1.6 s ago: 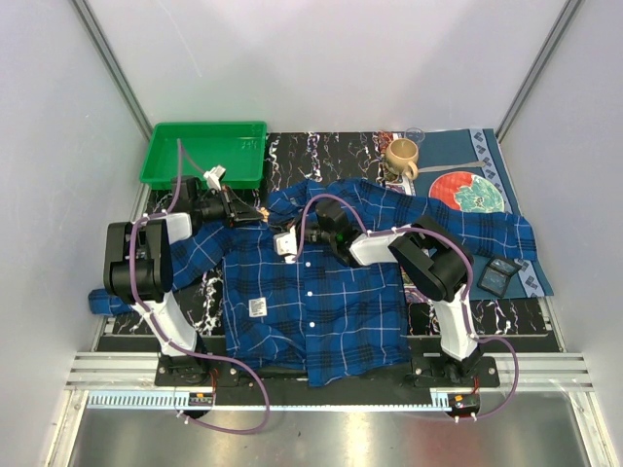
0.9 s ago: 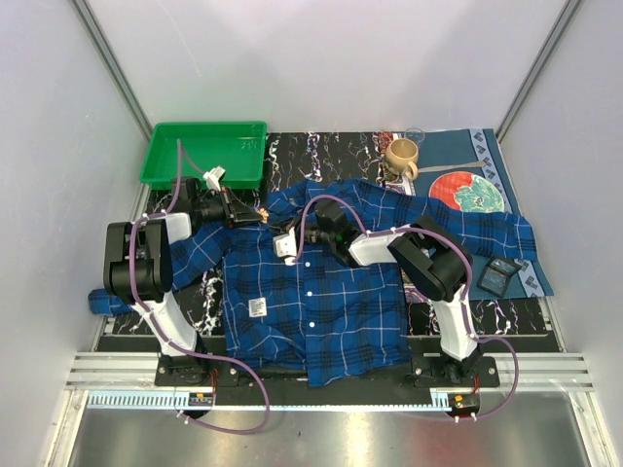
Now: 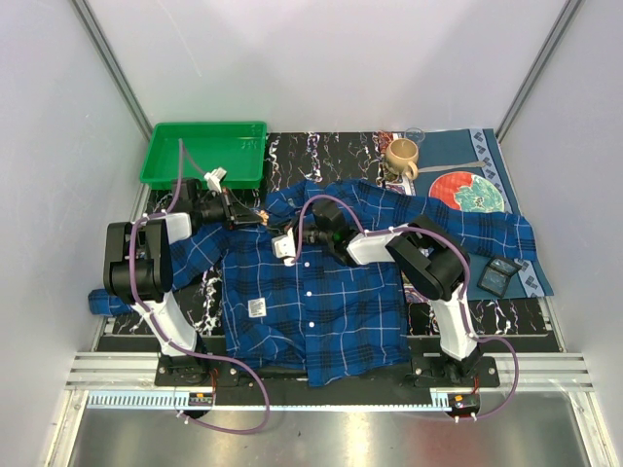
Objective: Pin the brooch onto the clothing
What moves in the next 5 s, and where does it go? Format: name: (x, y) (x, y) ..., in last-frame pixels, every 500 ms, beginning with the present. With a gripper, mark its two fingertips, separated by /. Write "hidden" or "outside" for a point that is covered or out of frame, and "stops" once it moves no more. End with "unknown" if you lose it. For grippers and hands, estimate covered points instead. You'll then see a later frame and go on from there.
small leaf-shaped brooch: (263, 216) (262, 219) (262, 221) (262, 224) (263, 228) (265, 233) (265, 235) stops
left gripper: (262, 216)/(261, 220) (262, 219)/(261, 223) (262, 222)/(261, 226) (262, 225)/(261, 229) (263, 229)/(262, 233) (264, 235)/(263, 239) (264, 237)/(263, 241) stops
right gripper: (269, 227)/(271, 232) (270, 228)/(272, 233) (271, 229)/(274, 235) (272, 229)/(276, 236) (272, 229)/(277, 236) (272, 229)/(277, 237) (272, 226)/(277, 241) (272, 225)/(277, 245) (270, 229)/(274, 245) stops

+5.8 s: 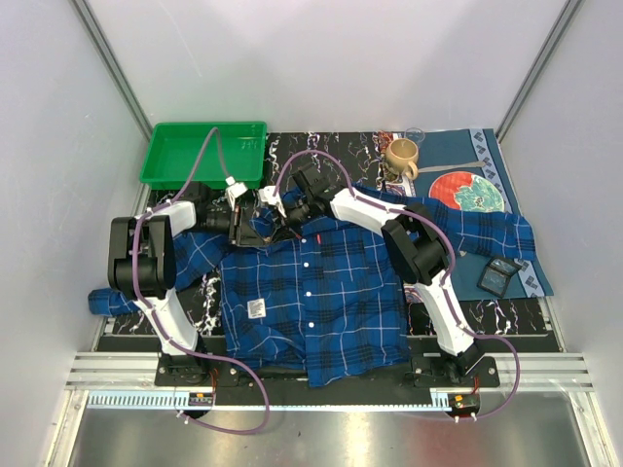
small leaf-shaped brooch: (267, 240) (263, 240) (262, 238) (262, 238) (261, 235) (269, 233) (282, 231) (284, 227) (275, 222) (276, 226) (277, 228)
left gripper: (266, 240)/(265, 244) (254, 242)/(254, 255) (243, 250)/(245, 277) (243, 252)/(241, 272) (255, 240)/(252, 256) (264, 240)/(260, 252) (266, 245)/(263, 258) (274, 242)/(270, 254) (273, 237)/(270, 248) (271, 237)/(269, 251) (269, 228)/(267, 249)
right gripper: (268, 238)/(270, 242) (266, 238)/(268, 242) (266, 237)/(268, 241) (265, 237)/(267, 241) (265, 235)/(267, 239) (273, 233)/(275, 237) (286, 231)/(288, 235) (287, 227)/(289, 231) (279, 223)/(281, 227) (280, 226)/(282, 229) (281, 228)/(283, 232)

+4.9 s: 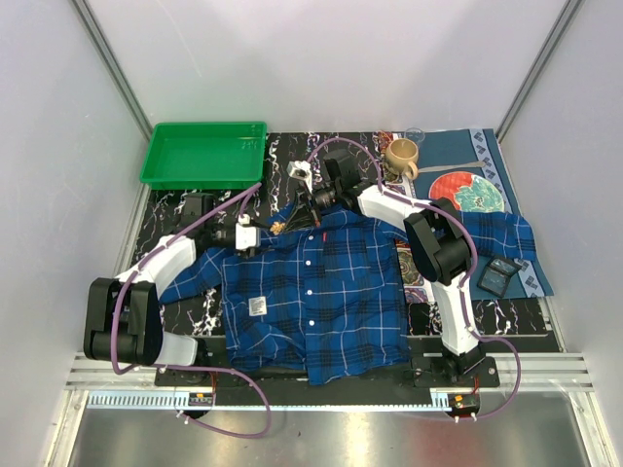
left gripper: (268, 229)/(266, 249) (272, 228)/(270, 247) (275, 234)/(273, 242) (275, 234)/(274, 240) (275, 224)/(277, 235) (274, 220)/(277, 232) (274, 218)/(275, 229) stops

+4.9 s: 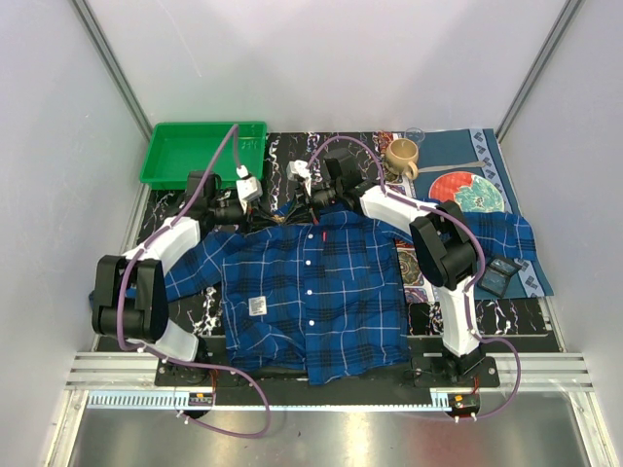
small leaf-shaped brooch: (278, 220) (279, 220) (280, 220) (281, 219) (281, 219) (281, 218) (278, 219) (272, 223) (267, 227) stops
left gripper: (277, 220)/(276, 225) (278, 220)/(277, 225) (279, 220)/(278, 225) (280, 220)/(279, 225) (280, 220)/(279, 225) (280, 219)/(279, 225) (280, 218)/(279, 226) (275, 223)/(275, 231) (270, 227)/(271, 235) (267, 230)/(267, 238) (260, 229)/(258, 237)

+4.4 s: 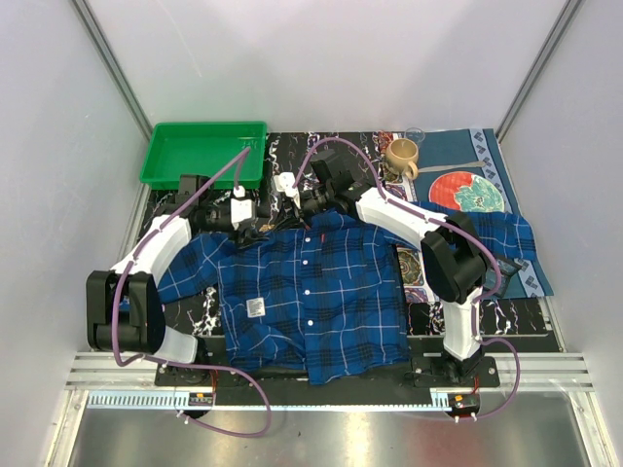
small leaf-shaped brooch: (266, 228) (267, 226) (268, 225) (269, 224) (271, 228) (269, 247) (269, 259) (269, 259) (269, 257) (275, 240) (281, 222)
blue plaid shirt: (312, 279) (312, 279) (312, 279) (312, 279) (312, 279) (312, 278) (312, 276) (311, 275) (311, 274) (312, 267) (313, 260)
left gripper: (268, 230)/(268, 238) (261, 229)/(259, 237) (258, 227)/(255, 235) (264, 223)/(262, 230) (270, 226)/(268, 231) (261, 238)/(258, 245) (254, 229)/(244, 238) (259, 215)/(245, 223) (257, 220)/(250, 226) (257, 192)/(247, 207) (258, 161)/(243, 185)
right gripper: (271, 226)/(273, 230) (271, 224)/(273, 228) (272, 223)/(274, 227) (272, 222)/(274, 226) (276, 226)/(288, 230) (300, 221)/(325, 225) (319, 202)/(339, 206) (318, 196)/(333, 201) (324, 195)/(332, 199) (330, 177)/(339, 185) (336, 159)/(347, 170)

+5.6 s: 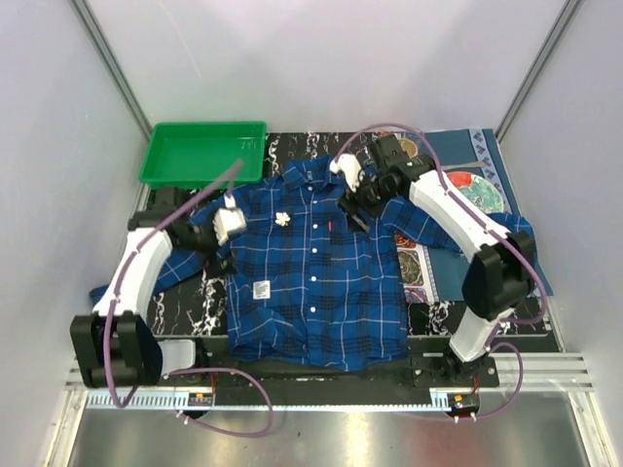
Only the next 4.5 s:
left gripper: (232, 256)/(228, 273) (252, 306)/(241, 321) (262, 342)/(248, 354) (259, 352)/(247, 359) (249, 330)/(237, 338) (217, 246)/(206, 262) (202, 225)/(194, 237) (186, 233)/(180, 241) (196, 227)/(190, 233) (239, 210)/(232, 215)
right gripper: (349, 224)/(368, 231) (367, 267)/(381, 266) (379, 292)/(388, 286) (382, 296)/(390, 289) (405, 286)/(413, 280) (465, 236)/(477, 231) (483, 225)/(494, 222) (482, 232)/(490, 230) (440, 237)/(449, 235) (347, 243)/(357, 245)

